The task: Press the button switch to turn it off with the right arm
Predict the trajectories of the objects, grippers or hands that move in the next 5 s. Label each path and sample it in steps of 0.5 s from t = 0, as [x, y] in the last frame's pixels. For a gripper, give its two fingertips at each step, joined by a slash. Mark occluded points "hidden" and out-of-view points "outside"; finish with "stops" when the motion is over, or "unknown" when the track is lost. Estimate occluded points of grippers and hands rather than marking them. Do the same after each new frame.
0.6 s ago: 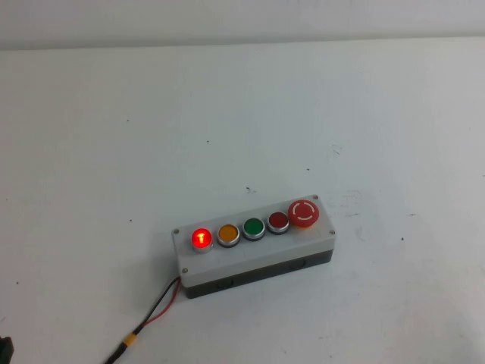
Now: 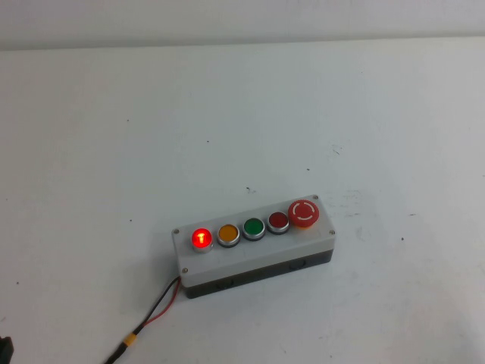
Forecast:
robot's right gripper: outside outside outside outside outside [304, 230]/[304, 230] [209, 211]/[209, 211] [188, 218]/[188, 218] [204, 221]/[204, 221] [206, 239]/[206, 239] [203, 234]/[203, 234]

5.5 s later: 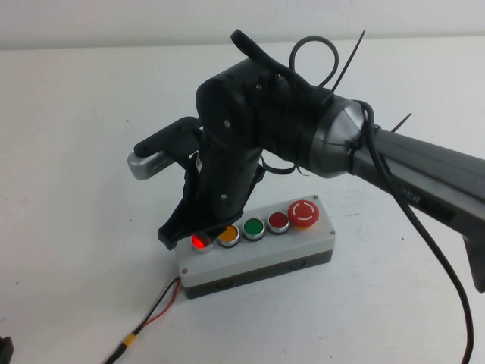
robot's right gripper: [205, 238]/[205, 238] [211, 182]/[211, 182] [350, 208]/[350, 208] [462, 295]/[462, 295] outside outside outside outside outside outside outside

